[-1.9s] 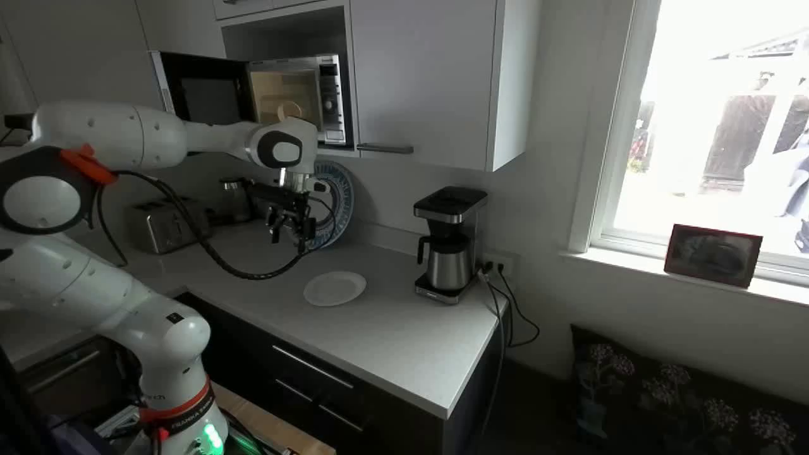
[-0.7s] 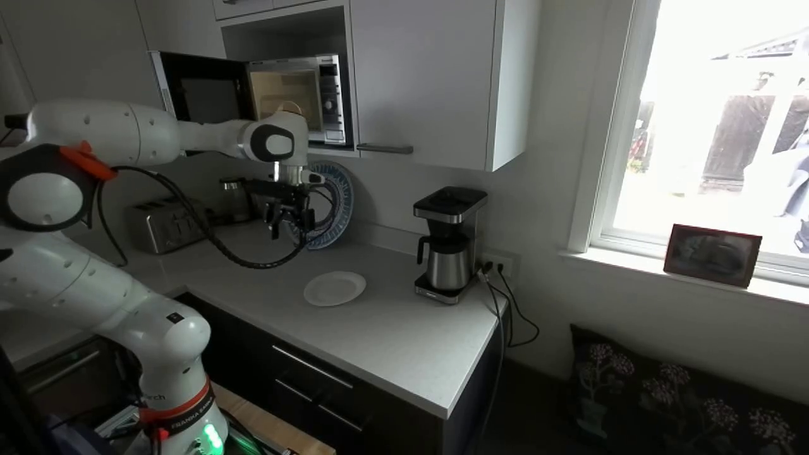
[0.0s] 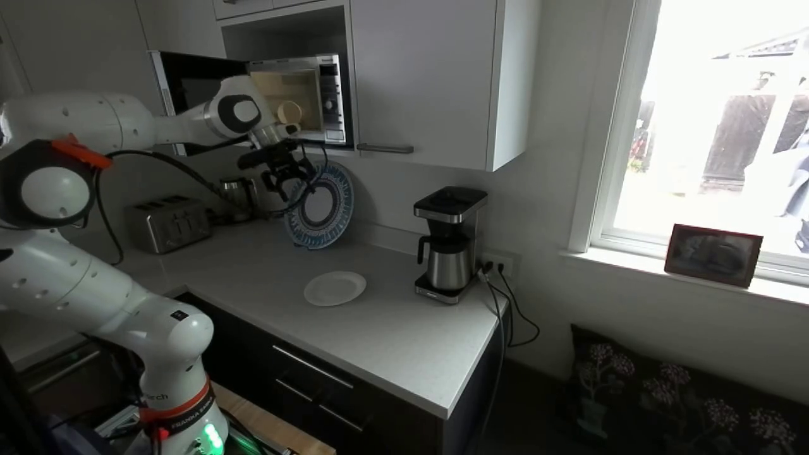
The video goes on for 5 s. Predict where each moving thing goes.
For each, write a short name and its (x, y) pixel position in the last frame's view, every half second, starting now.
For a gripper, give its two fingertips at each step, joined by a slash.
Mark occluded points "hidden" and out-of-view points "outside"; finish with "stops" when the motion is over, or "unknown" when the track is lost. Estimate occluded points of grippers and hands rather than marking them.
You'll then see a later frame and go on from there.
gripper: (314, 193)/(289, 202) (316, 186)/(291, 196) (314, 168)/(291, 179) (308, 149)/(286, 161) (301, 129)/(279, 141) (300, 128)/(278, 140) (301, 122)/(281, 133) (302, 116)/(281, 124) stops

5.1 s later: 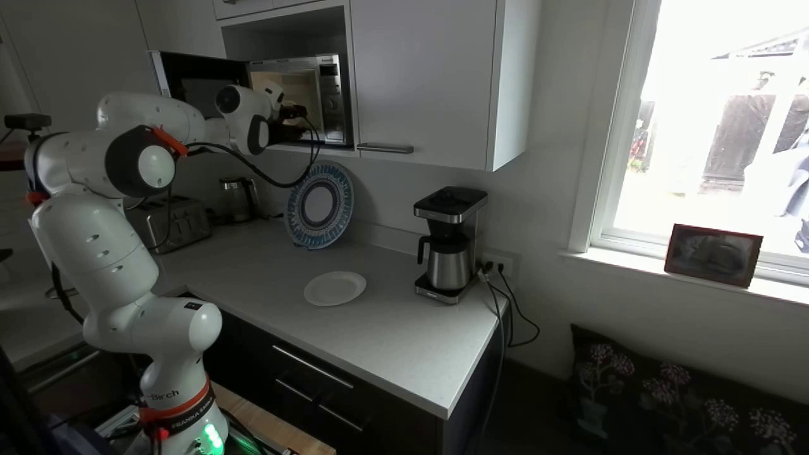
patterned paper cup: (289, 112) hidden hidden hidden hidden (305, 102) stops
gripper: (303, 115)/(282, 122) (305, 115)/(284, 121) (307, 116)/(288, 120) (319, 113)/(312, 114) (320, 111)/(319, 111) (309, 107)/(308, 107) (306, 101)/(306, 101) (305, 92)/(304, 92) (305, 95)/(305, 95) stops

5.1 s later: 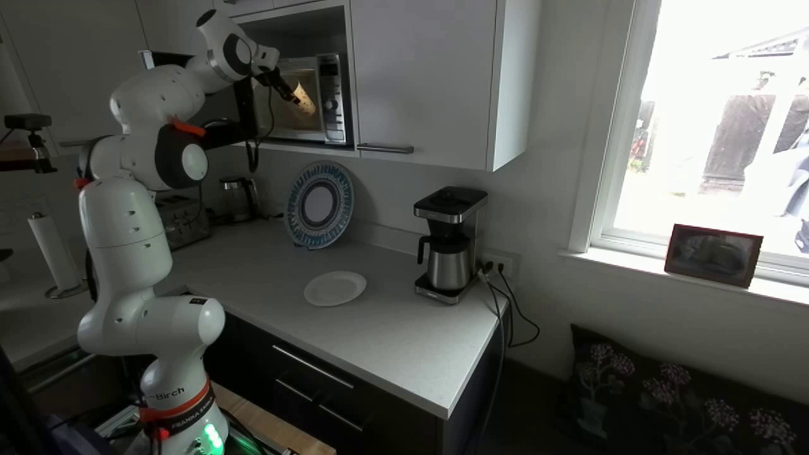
patterned paper cup: (303, 99) (300, 102) (300, 102) (295, 102) (295, 102) (297, 107) (300, 112) (298, 113) (294, 114) stops
gripper: (299, 102)/(299, 102) (296, 109)/(296, 109) (295, 109)/(295, 109) (288, 109)/(289, 108) (288, 112)/(290, 109) (287, 115)/(294, 103) (290, 116)/(297, 101) (295, 115)/(299, 102) (297, 123)/(300, 110) (302, 127)/(302, 116) (305, 124)/(299, 116)

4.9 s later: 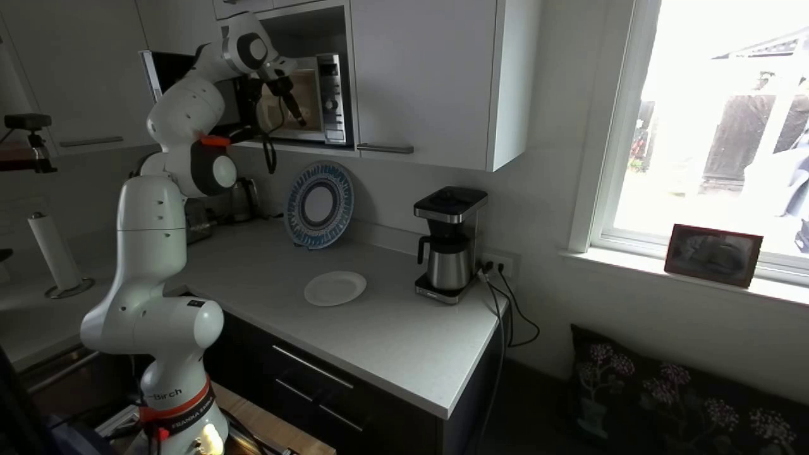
gripper: (305, 125)/(301, 116) (304, 118)/(291, 112) (304, 117)/(290, 113) (304, 107)/(289, 103) (304, 116)/(289, 112) (301, 117)/(285, 111) (305, 118)/(290, 114) (308, 119)/(300, 118) (311, 117)/(298, 116) (309, 121)/(305, 120) (304, 118)/(304, 118)

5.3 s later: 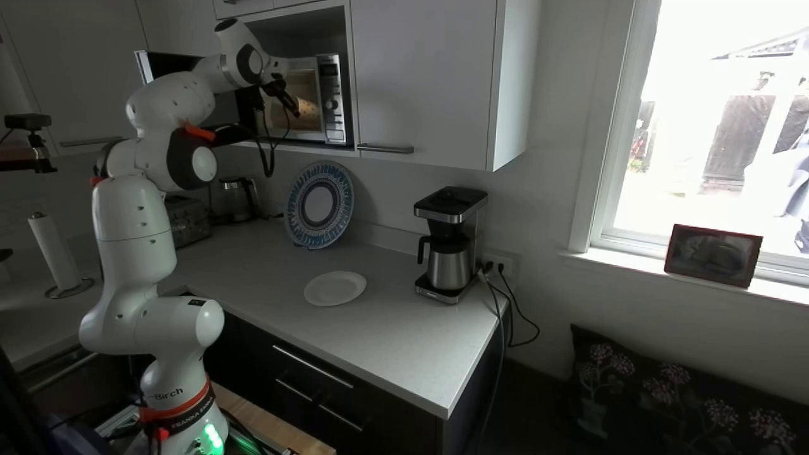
patterned paper cup: (301, 107) (297, 103) (294, 99) (292, 91) (291, 92) (291, 93) (290, 94) (290, 96) (289, 98) (297, 103) (305, 106)
gripper: (299, 116)/(299, 115) (289, 107)/(289, 107) (281, 105)/(281, 105) (277, 95)/(277, 94) (277, 91)/(277, 90) (275, 88)/(275, 88) (274, 87)/(275, 87) (272, 86)/(273, 85) (274, 89)/(275, 89) (280, 99)/(281, 98) (293, 106)/(294, 106)

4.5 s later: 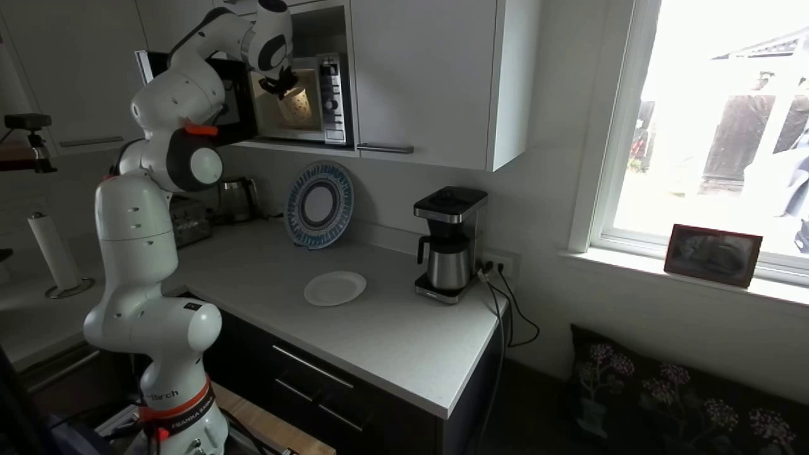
gripper: (282, 100)/(283, 99) (293, 106)/(294, 106) (293, 98)/(293, 98) (293, 97)/(294, 97) (292, 98)/(295, 98) (293, 98)/(294, 98) (292, 96)/(293, 96) (291, 96)/(291, 96) (287, 97)/(295, 96) (281, 101)/(302, 95) (281, 104)/(303, 94)

